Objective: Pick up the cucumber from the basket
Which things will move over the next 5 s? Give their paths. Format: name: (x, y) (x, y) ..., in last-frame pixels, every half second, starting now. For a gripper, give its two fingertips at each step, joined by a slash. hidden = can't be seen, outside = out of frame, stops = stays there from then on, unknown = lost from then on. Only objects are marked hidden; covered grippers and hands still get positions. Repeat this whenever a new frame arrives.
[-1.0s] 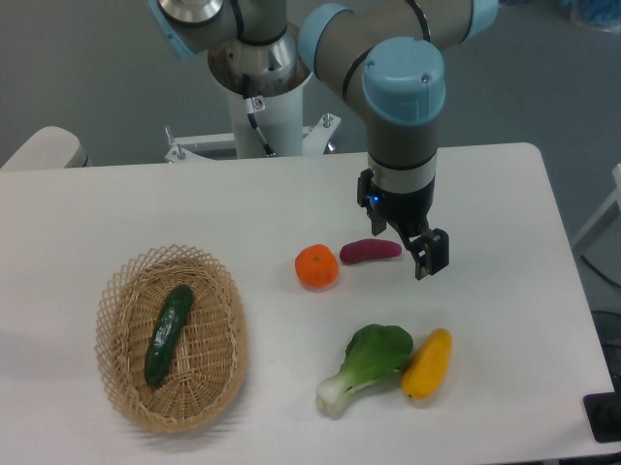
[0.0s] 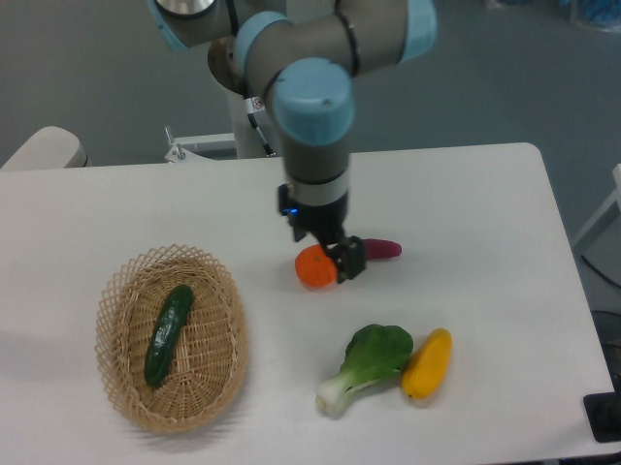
dark green cucumber: (168, 335) (168, 335) (168, 335) (168, 335) (165, 335) (162, 335) (168, 339) (211, 340) (291, 317) (337, 302) (382, 287)
black two-finger gripper: (298, 238)/(348, 278) (212, 264)/(274, 290) (158, 297)/(228, 314) (138, 313)/(208, 328) (144, 319)/(194, 331) (154, 323)/(182, 331) (162, 326)/(187, 334) (205, 325)/(229, 334) (286, 302)/(310, 313) (332, 287)/(357, 300) (379, 273)/(403, 286)

